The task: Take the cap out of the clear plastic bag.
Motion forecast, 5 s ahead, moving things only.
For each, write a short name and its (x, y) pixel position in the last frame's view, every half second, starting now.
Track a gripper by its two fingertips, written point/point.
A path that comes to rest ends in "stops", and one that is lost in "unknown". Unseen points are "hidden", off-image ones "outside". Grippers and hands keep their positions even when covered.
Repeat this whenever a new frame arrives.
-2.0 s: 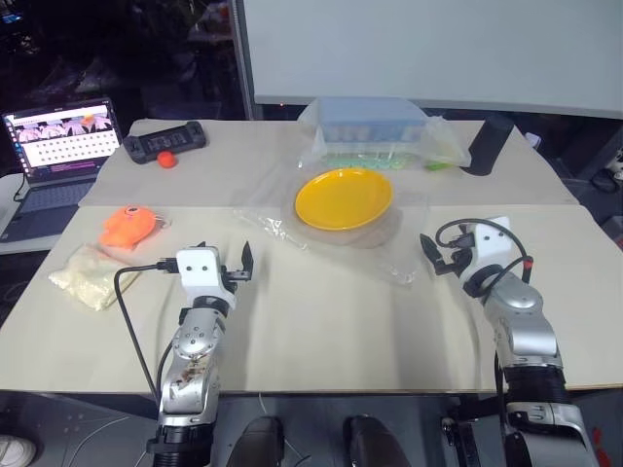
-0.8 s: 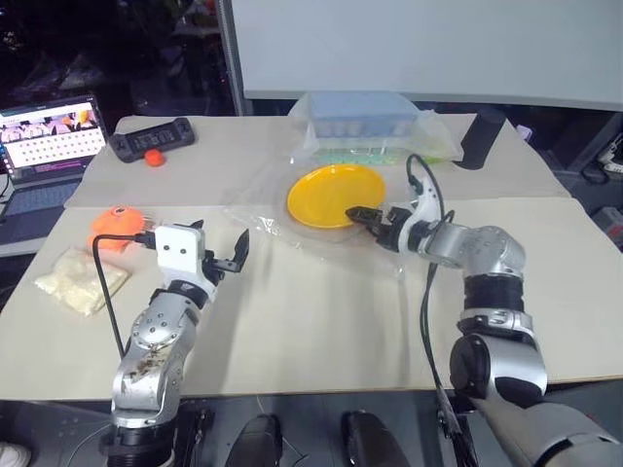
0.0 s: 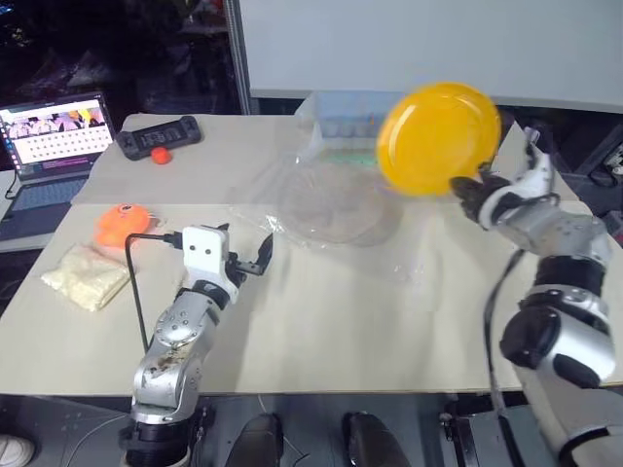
yellow plate: (439, 139) (504, 188) (506, 202) (509, 203) (515, 205) (518, 206) (515, 205) (509, 203) (512, 205) (501, 201) (504, 203)
clear plastic bag: (337, 209) (329, 208) (332, 208) (335, 209) (340, 208) (344, 207) (327, 225) (283, 258) (266, 269) (296, 230) (308, 246)
beige cap: (339, 205) (332, 204) (334, 204) (337, 205) (343, 205) (348, 206) (334, 219) (290, 247) (273, 257) (301, 229) (315, 237)
left gripper: (229, 224)/(273, 233) (243, 224)/(285, 234) (241, 222)/(284, 233) (275, 236)/(287, 276) (316, 215)/(319, 251) (339, 211)/(339, 229) (316, 235)/(316, 239) (256, 264)/(256, 266) (227, 251)/(220, 279) (252, 215)/(253, 265) (276, 219)/(275, 275)
right gripper: (451, 181)/(455, 185) (504, 223)/(508, 225) (540, 207)/(543, 215) (503, 182)/(515, 209) (518, 181)/(528, 212) (527, 180)/(536, 214) (512, 179)/(523, 213) (482, 178)/(494, 209) (458, 179)/(473, 207) (438, 190)/(457, 213) (437, 215)/(457, 230)

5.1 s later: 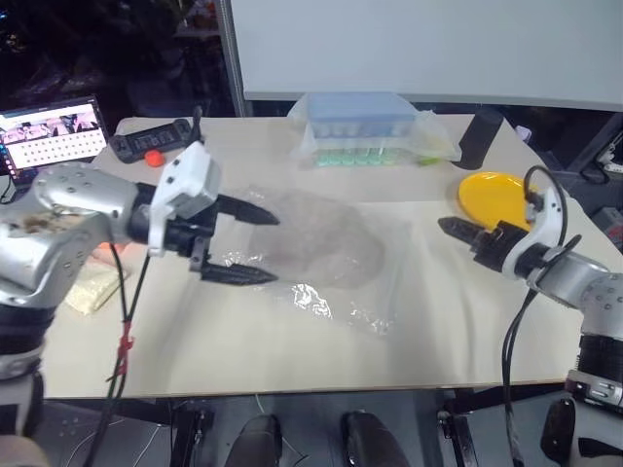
clear plastic bag: (309, 252) (304, 247) (294, 239) (275, 240) (267, 253) (260, 266) (262, 267) (263, 264) (263, 263) (259, 259) (254, 240)
beige cap: (317, 240) (305, 235) (284, 228) (266, 227) (257, 234) (247, 240) (250, 240) (250, 240) (250, 240) (249, 237) (248, 224)
left gripper: (280, 222)/(278, 278) (313, 222)/(312, 260) (326, 236)/(323, 254) (307, 250)/(306, 262) (304, 262)/(304, 292) (301, 274)/(302, 322) (278, 280)/(277, 330) (272, 303)/(279, 352) (274, 322)/(283, 367) (250, 303)/(255, 331) (227, 263)/(228, 268)
right gripper: (438, 221)/(458, 233) (455, 236)/(476, 246) (474, 241)/(498, 251) (476, 244)/(501, 253) (462, 245)/(488, 253) (448, 247)/(476, 253) (442, 246)/(470, 253) (438, 245)/(466, 251) stops

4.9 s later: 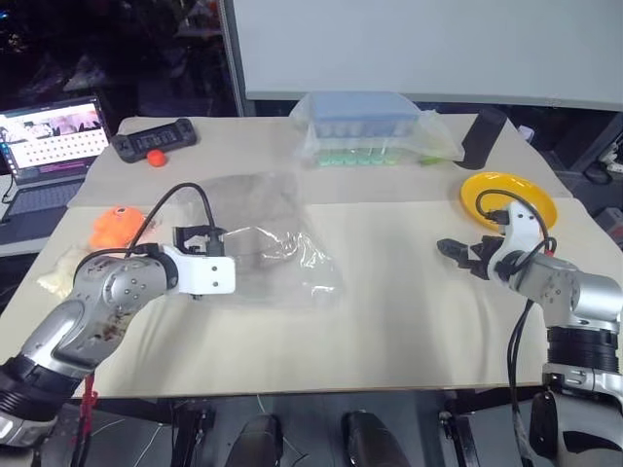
clear plastic bag: (253, 243) (256, 228) (271, 219) (268, 209) (269, 216) (266, 228) (264, 233) stops
beige cap: (248, 226) (248, 218) (259, 212) (262, 206) (258, 208) (253, 214) (251, 218) (253, 220) stops
left gripper: (222, 264)/(223, 269) (245, 260)/(246, 264) (257, 233)/(259, 237) (278, 224)/(280, 228) (265, 224)/(278, 248) (288, 228)/(294, 273) (314, 230)/(316, 279) (341, 233)/(339, 277) (352, 229)/(356, 269) (343, 212)/(354, 252) (325, 208)/(338, 251)
right gripper: (436, 242)/(464, 249) (432, 243)/(459, 250) (393, 233)/(419, 242) (374, 234)/(399, 242) (391, 232)/(414, 242) (391, 239)/(416, 246) (398, 241)/(421, 249) (405, 241)/(426, 253) (404, 248)/(426, 254) (399, 268)/(423, 258) (385, 290)/(406, 265)

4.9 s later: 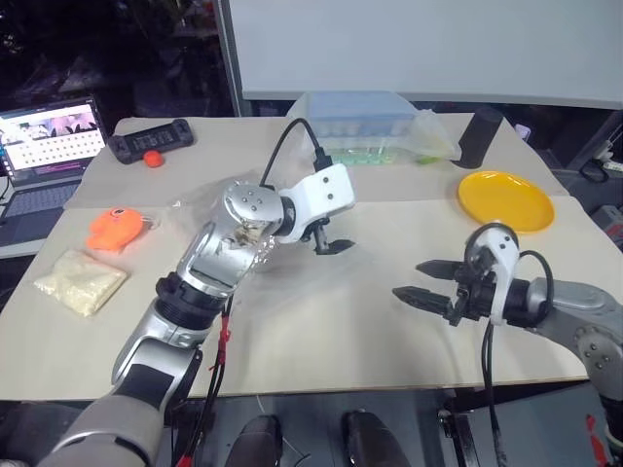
clear plastic bag: (264, 233) (267, 233) (267, 234) (263, 235) (263, 232) (270, 224) (268, 221) (266, 226) (267, 228) (264, 228) (261, 226)
left gripper: (340, 202)/(355, 243) (268, 231)/(271, 282) (255, 255)/(254, 309) (250, 254)/(252, 305) (265, 244)/(271, 288) (276, 231)/(277, 236) (276, 213)/(277, 218) (287, 189)/(295, 205) (274, 217)/(280, 264) (272, 234)/(278, 279) (270, 244)/(274, 270)
right gripper: (392, 290)/(415, 267) (358, 291)/(373, 261) (337, 299)/(349, 268) (332, 302)/(344, 270) (337, 296)/(350, 265) (344, 296)/(361, 267) (334, 295)/(352, 265) (322, 279)/(342, 251) (319, 276)/(341, 250) (320, 276)/(342, 250) (324, 272)/(347, 248)

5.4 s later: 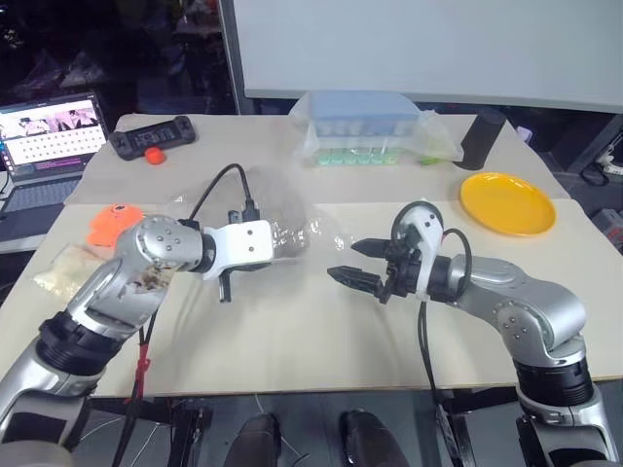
clear plastic bag: (258, 225) (272, 187) (251, 197) (246, 199) (263, 198) (266, 200) (268, 199) (270, 198) (271, 198) (270, 199) (268, 195)
beige cap: (252, 216) (259, 191) (244, 194) (246, 198) (250, 198) stops
left gripper: (268, 251)/(272, 263) (281, 190)/(281, 195) (274, 222)/(274, 226) (255, 224)/(255, 228) (272, 230)/(272, 234) (280, 230)/(280, 233) (282, 224)/(282, 227) (286, 214)/(286, 217) (285, 209)/(285, 212) (283, 212)/(283, 215) (287, 217)/(287, 220)
right gripper: (327, 270)/(350, 246) (309, 255)/(333, 233) (301, 236)/(326, 217) (300, 228)/(326, 214) (278, 235)/(299, 231) (310, 230)/(323, 232) (320, 229)/(330, 232) (296, 260)/(317, 259) (293, 243)/(313, 241) (317, 229)/(340, 228) (294, 205)/(311, 202)

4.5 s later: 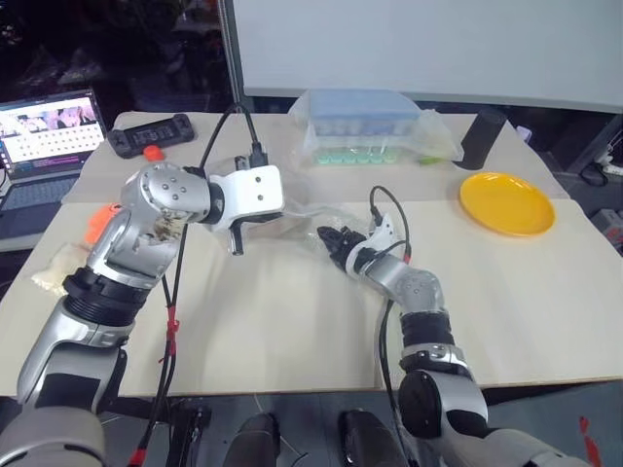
yellow plate: (507, 204) (500, 201) (497, 199) (497, 199) (497, 199) (505, 201) (505, 202) (507, 203) (514, 204) (519, 206) (521, 207)
clear plastic bag: (270, 199) (268, 195) (263, 194) (259, 194) (256, 191) (262, 187) (277, 197) (296, 205) (334, 219) (337, 210) (326, 223)
beige cap: (255, 197) (254, 195) (252, 195) (249, 194) (249, 193) (261, 193) (293, 219) (322, 222) (396, 248) (424, 252) (390, 235)
left gripper: (283, 212)/(283, 215) (287, 217)/(287, 220) (288, 217)/(288, 220) (285, 215)/(285, 218) (282, 213)/(282, 216) (279, 215)/(279, 218) (285, 223)/(285, 227) (300, 229)/(300, 233) (310, 228)/(310, 232) (303, 233)/(303, 236) (308, 242)/(308, 246)
right gripper: (317, 229)/(340, 228) (294, 205)/(311, 202) (279, 203)/(293, 200) (272, 210)/(284, 207) (272, 209)/(279, 206) (287, 202)/(290, 201) (331, 227)/(334, 226) (370, 233)/(373, 232) (454, 273)/(457, 271) (504, 249)/(507, 247) (458, 237)/(461, 235)

